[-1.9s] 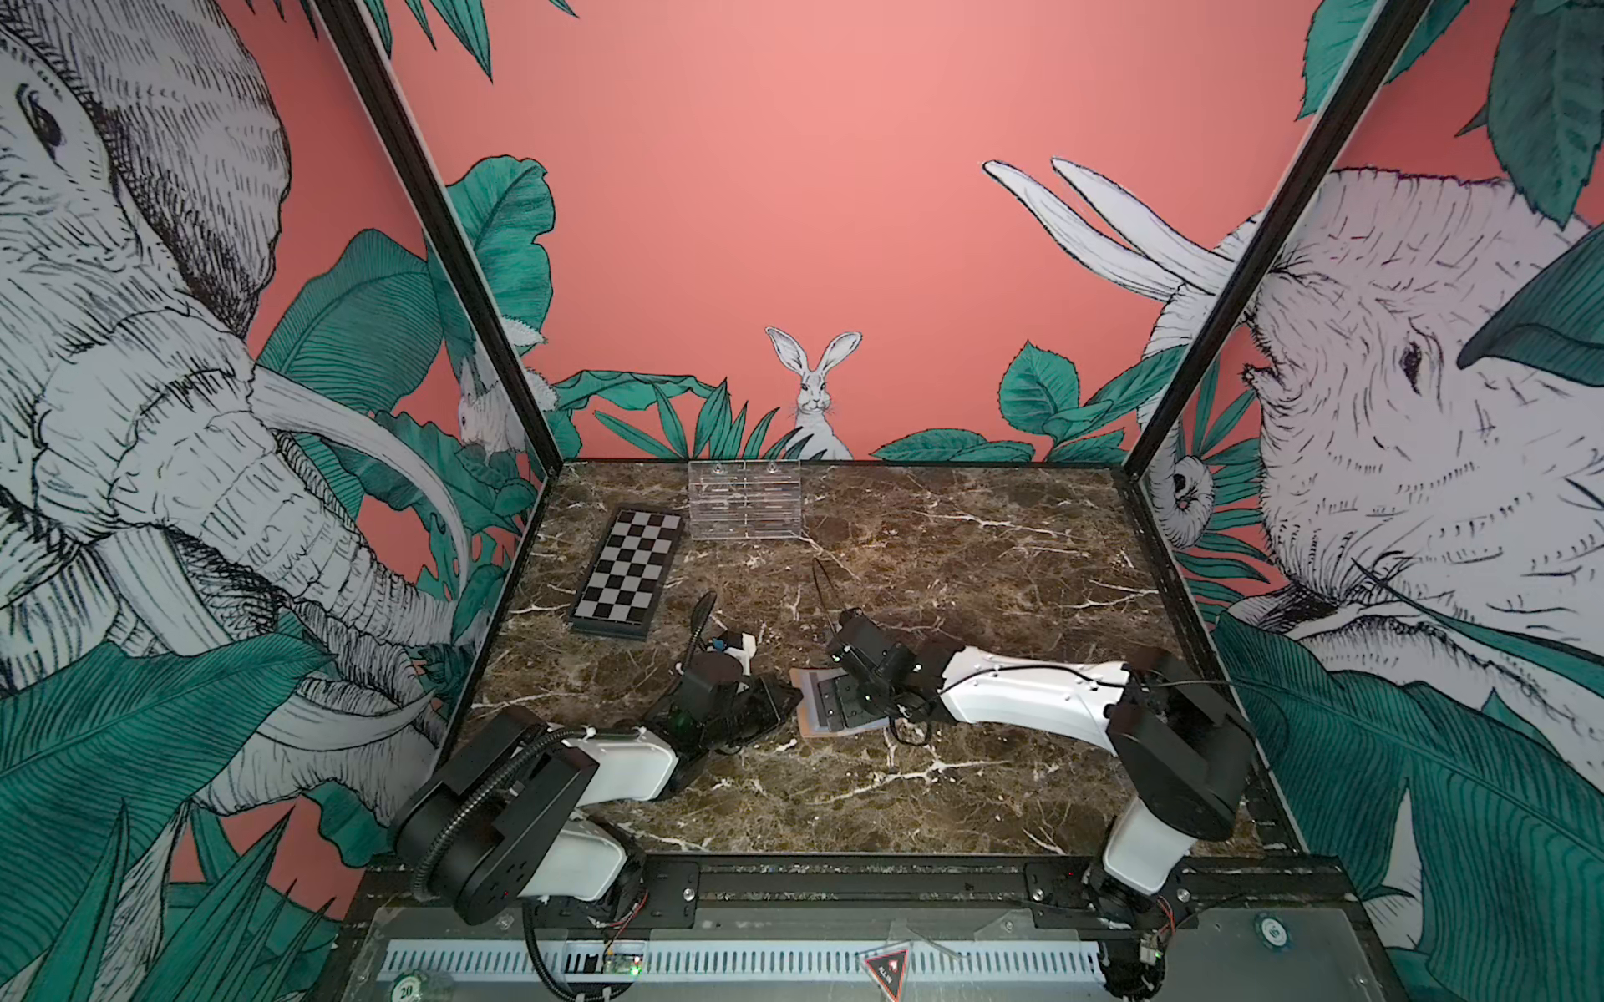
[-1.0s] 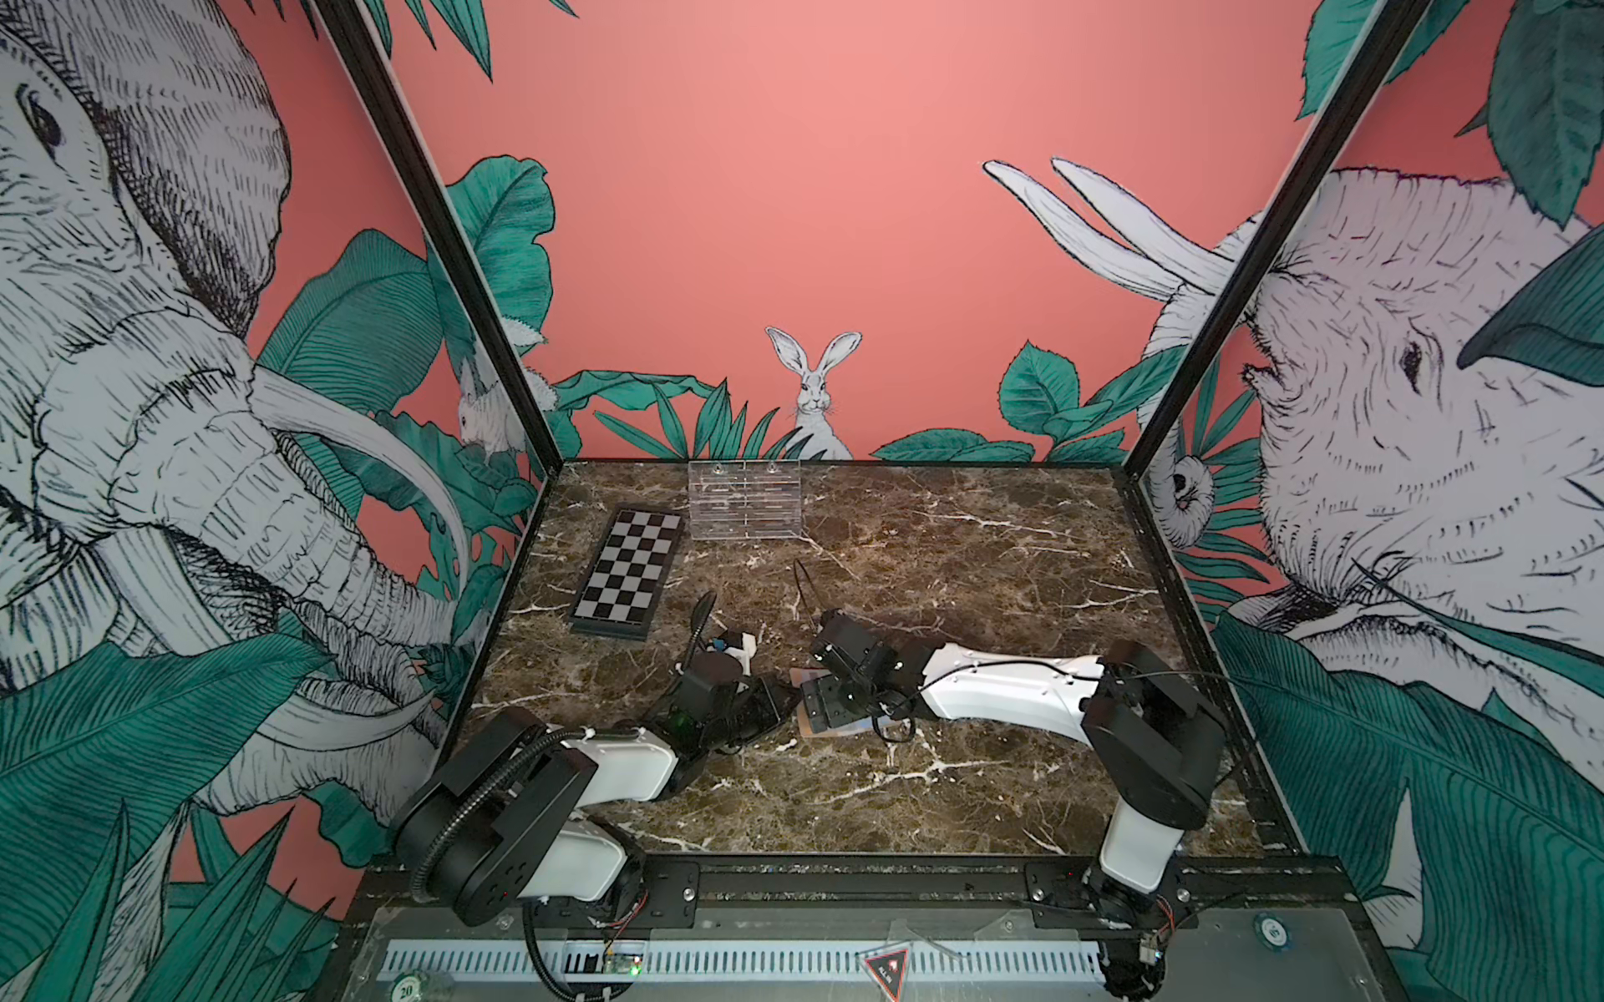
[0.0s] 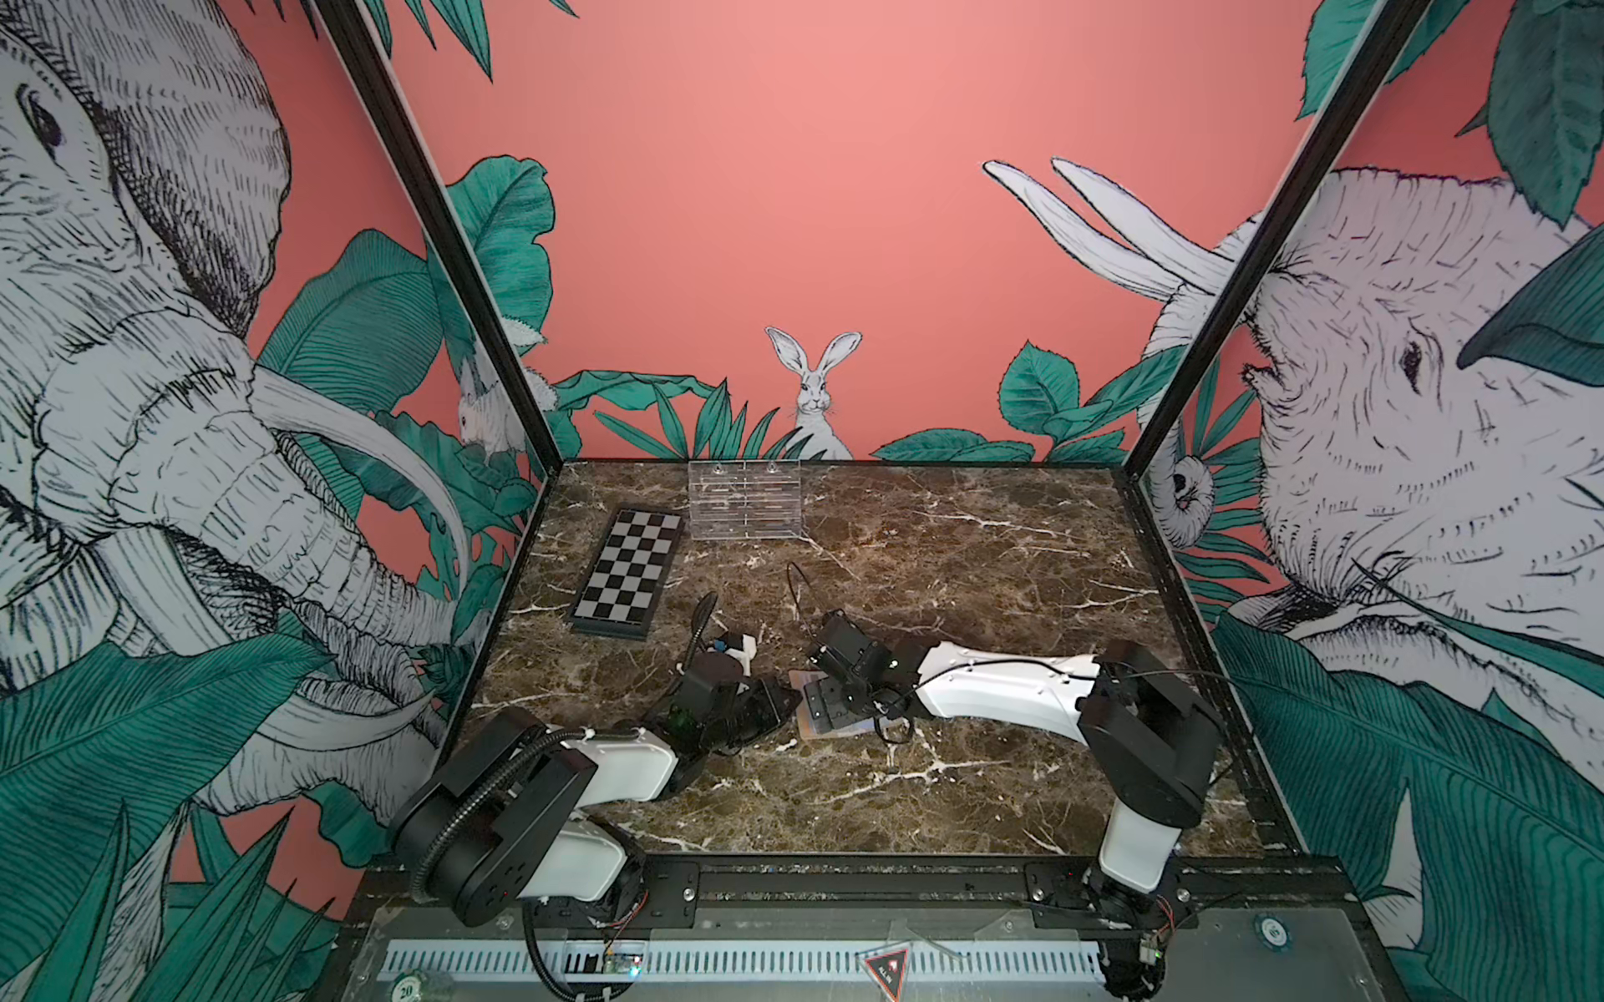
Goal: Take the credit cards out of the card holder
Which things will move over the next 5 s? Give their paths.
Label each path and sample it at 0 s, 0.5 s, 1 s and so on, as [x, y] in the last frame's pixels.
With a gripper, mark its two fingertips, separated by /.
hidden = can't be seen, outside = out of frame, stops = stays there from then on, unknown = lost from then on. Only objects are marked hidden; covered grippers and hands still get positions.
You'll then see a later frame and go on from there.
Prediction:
robot's left gripper: [801, 698]/[801, 698] [800, 700]/[800, 700] [801, 698]/[801, 698] [799, 699]/[799, 699] [799, 699]/[799, 699] [800, 700]/[800, 700] [801, 700]/[801, 700] [804, 688]/[814, 685] [782, 657]/[819, 650] [843, 691]/[872, 681] [848, 703]/[867, 693]
robot's right gripper: [816, 705]/[867, 689] [824, 705]/[875, 687] [809, 705]/[860, 689] [808, 708]/[857, 691] [806, 708]/[857, 687] [813, 703]/[864, 679] [844, 691]/[896, 669] [899, 688]/[955, 679] [901, 677]/[929, 679] [889, 677]/[891, 678] [887, 685]/[887, 685]

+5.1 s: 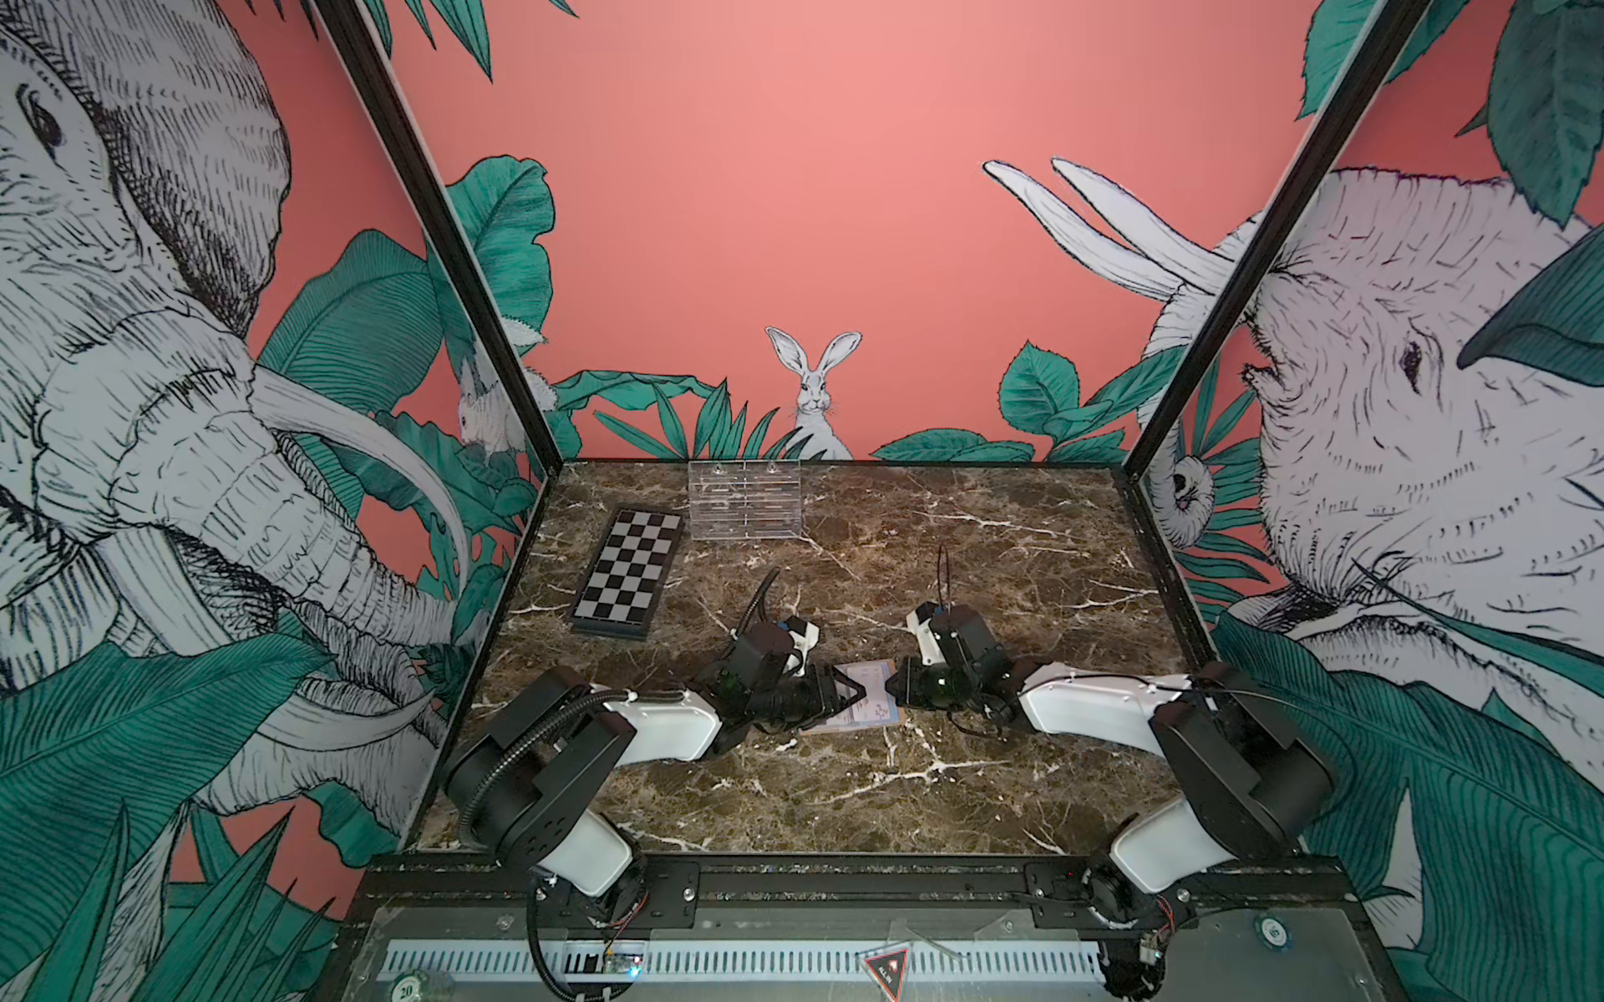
pale pink credit card: [870, 694] [870, 694] [867, 694] [864, 694] [861, 694] [857, 694] [857, 694] [854, 693] [838, 680] [841, 650] [866, 607]
robot's left gripper: [848, 702]/[865, 693] [844, 708]/[857, 701] [848, 704]/[854, 700] [851, 703]/[853, 702] [851, 704]/[851, 704] [843, 705]/[851, 700] [847, 704]/[854, 700] [848, 698]/[848, 698] [833, 683]/[833, 683] [833, 655]/[833, 655] [844, 634]/[844, 634]
robot's right gripper: [886, 686]/[887, 686] [885, 689]/[885, 690] [880, 688]/[881, 688] [880, 688]/[880, 688] [879, 688]/[880, 688] [879, 688]/[879, 688] [878, 688]/[879, 688] [878, 687]/[878, 687] [879, 689]/[879, 689] [892, 648]/[921, 646] [928, 625]/[972, 606]

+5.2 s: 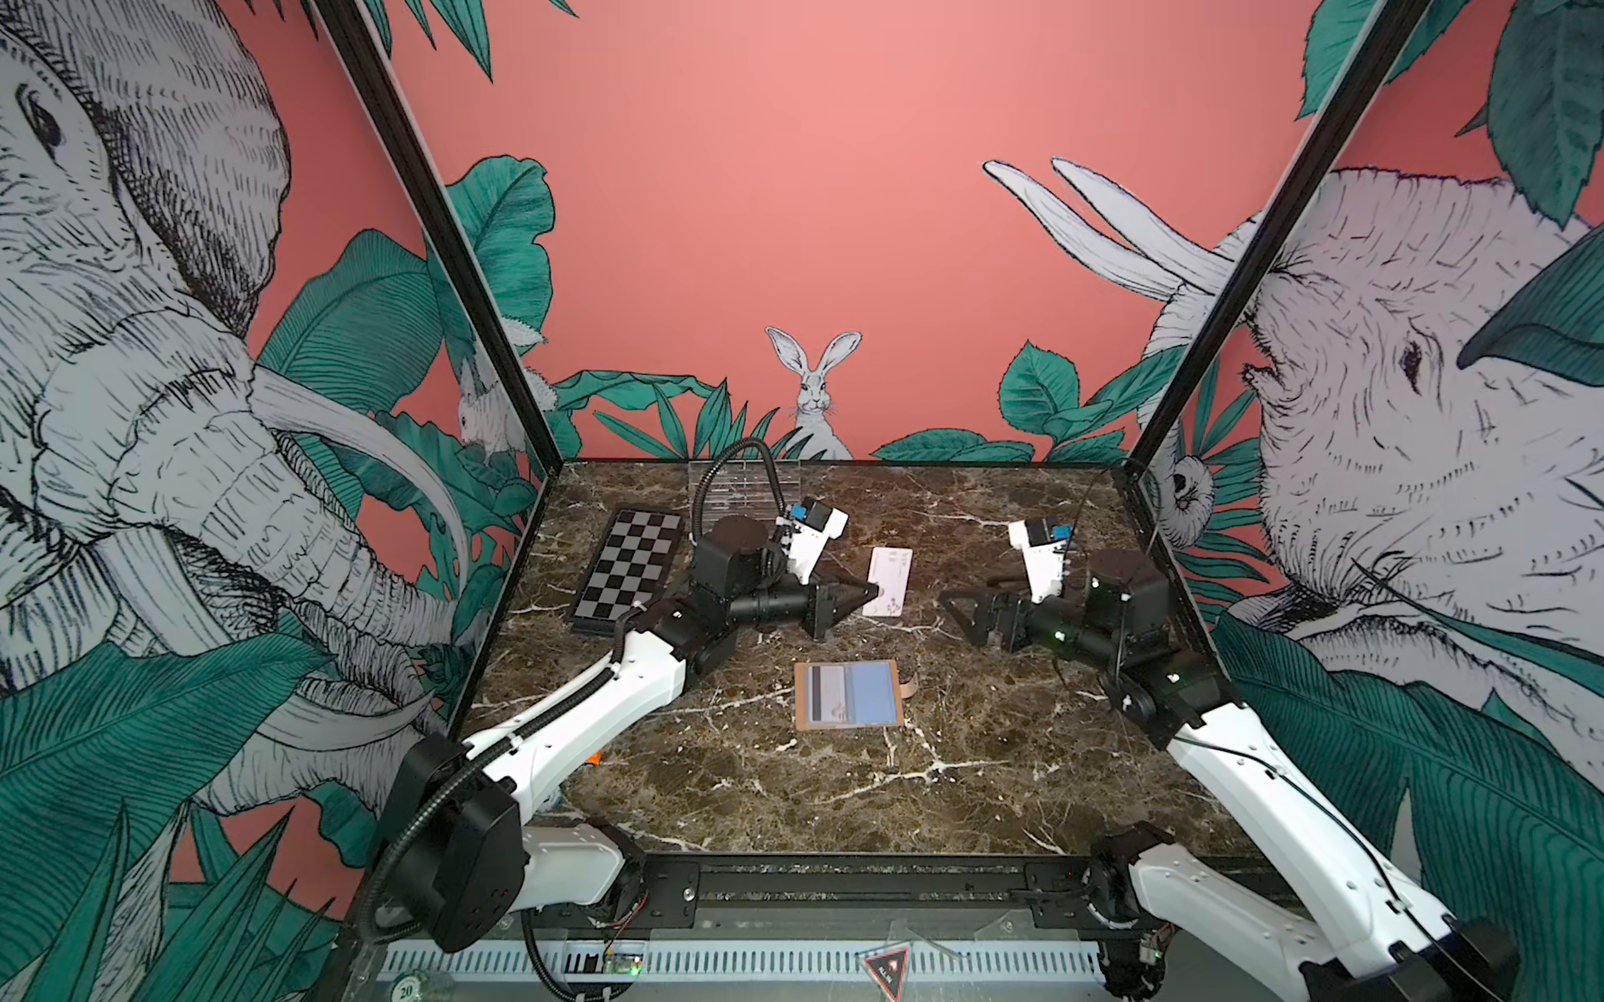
pale pink credit card: [887, 581] [930, 527] [947, 519] [948, 519] [949, 529] [952, 544] [954, 560] stops
robot's left gripper: [877, 591]/[877, 591] [923, 536]/[923, 536] [939, 527]/[939, 527] [939, 529]/[939, 529] [906, 537]/[914, 516] [754, 482]/[806, 476] [737, 490]/[781, 495] [727, 470]/[763, 471] stops
robot's right gripper: [942, 595]/[983, 583] [962, 515]/[974, 527] [960, 514]/[964, 527] [958, 527]/[959, 532] [959, 538]/[959, 538] [967, 561]/[967, 561] [967, 572]/[967, 572] stops

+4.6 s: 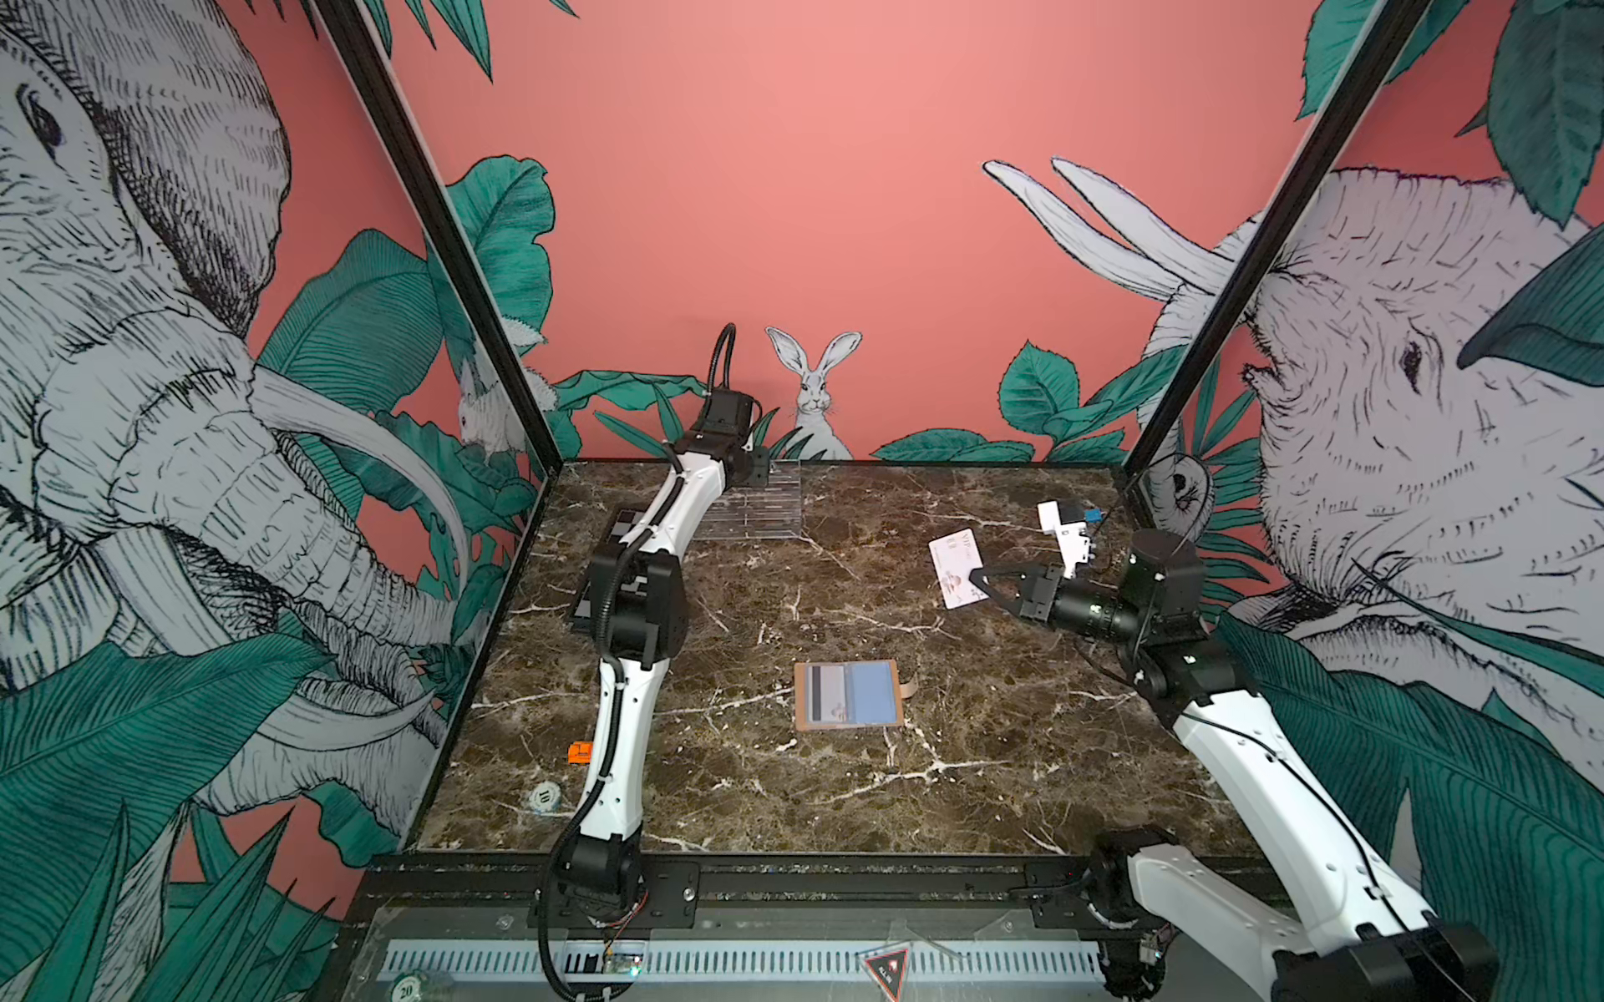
pale pink credit card: [957, 569] [956, 571] [954, 574] [952, 576] [952, 579] [951, 583] [950, 586] [952, 590] [952, 596] stops
clear acrylic organizer tray: [744, 501] [745, 501] [746, 501] [747, 501] [750, 505] [754, 509] [757, 514] [799, 557] [830, 576] [845, 584] [857, 586]
robot's left gripper: [735, 467]/[761, 468] [733, 472]/[757, 472] [735, 464]/[756, 463] [735, 467]/[755, 466] [735, 464]/[751, 463] [737, 462]/[751, 462] [751, 483]/[765, 483] [791, 528]/[805, 527] [822, 542]/[836, 542] [838, 550]/[853, 549] [850, 551]/[865, 551]
robot's right gripper: [970, 577]/[970, 577] [969, 577]/[970, 577] [967, 582]/[968, 583] [964, 584]/[965, 584] [964, 585]/[964, 585] [962, 584]/[963, 584] [961, 594]/[961, 594] [964, 597]/[964, 597] [964, 605]/[964, 605] stops

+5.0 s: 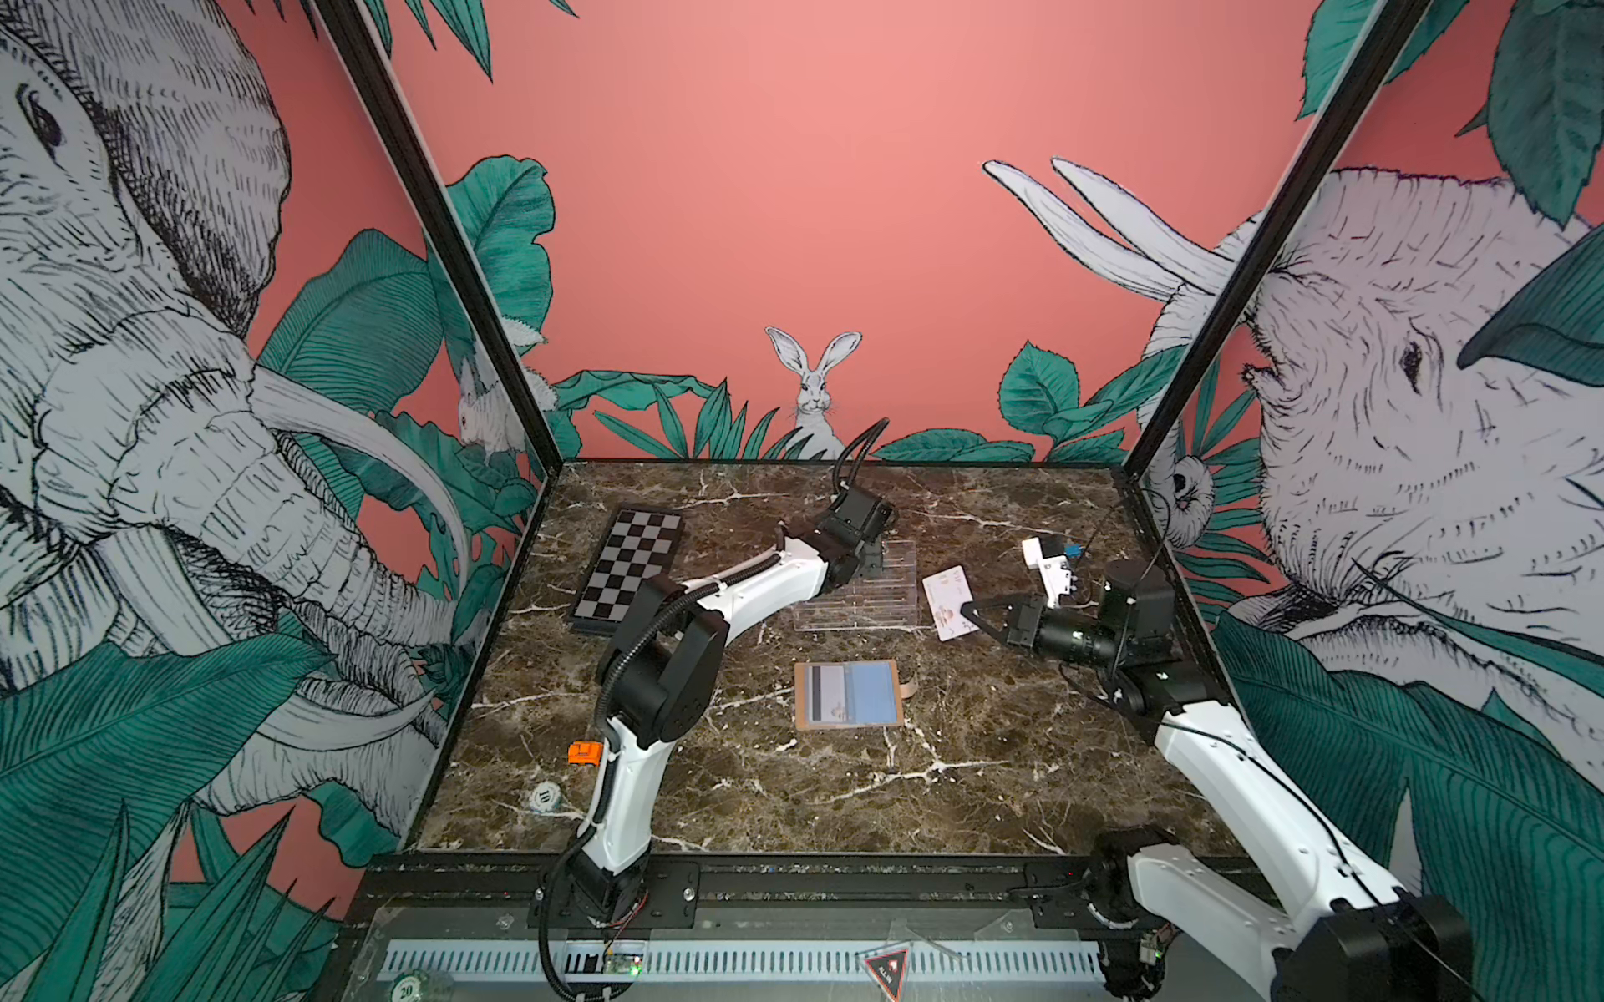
pale pink credit card: [950, 604] [950, 604] [952, 606] [970, 594] [985, 605] [977, 602] [955, 585] [931, 563] [907, 541] [904, 547] [899, 553]
robot's left gripper: [850, 551]/[865, 551] [858, 555]/[878, 555] [854, 527]/[903, 525] [793, 440]/[862, 464] [751, 529]/[811, 574] [747, 597]/[797, 653] stops
robot's right gripper: [962, 610]/[962, 610] [962, 610]/[962, 610] [963, 612]/[964, 612] [982, 599]/[982, 599] [998, 608]/[998, 607] [991, 622]/[991, 622] [965, 555]/[965, 555] [929, 537]/[929, 537] [918, 538]/[918, 538] [916, 542]/[915, 542] [904, 546]/[904, 545]

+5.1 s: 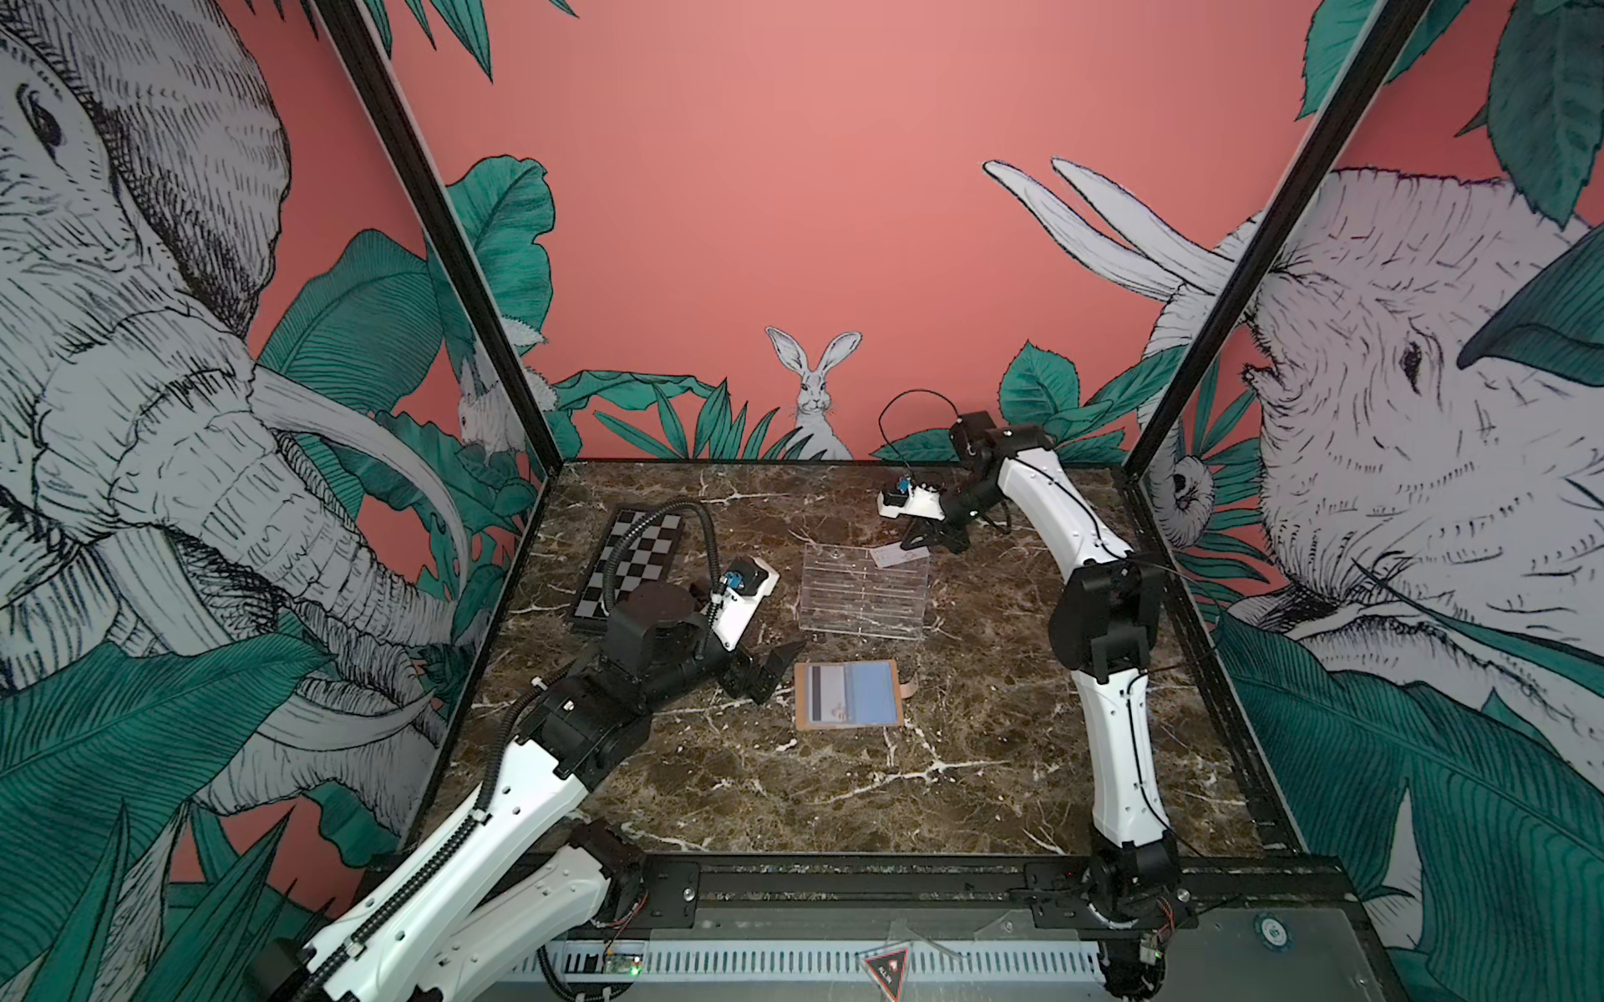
robot's left gripper: [752, 594]/[803, 642] [752, 595]/[803, 643] [752, 595]/[803, 643] [752, 595]/[803, 644] [754, 596]/[804, 645] [758, 604]/[810, 643] [763, 645]/[815, 654] [771, 686]/[811, 670] [780, 691]/[816, 671] [784, 702]/[817, 681] [790, 706]/[820, 686]
robot's right gripper: [902, 546]/[902, 546] [900, 547]/[900, 547] [900, 547]/[900, 546] [901, 549]/[901, 543] [899, 554]/[899, 537] [911, 495]/[935, 439] [1029, 437]/[1098, 424] [1026, 497]/[1084, 493] [991, 560]/[1036, 559] [954, 611]/[991, 613] [889, 656]/[919, 654]

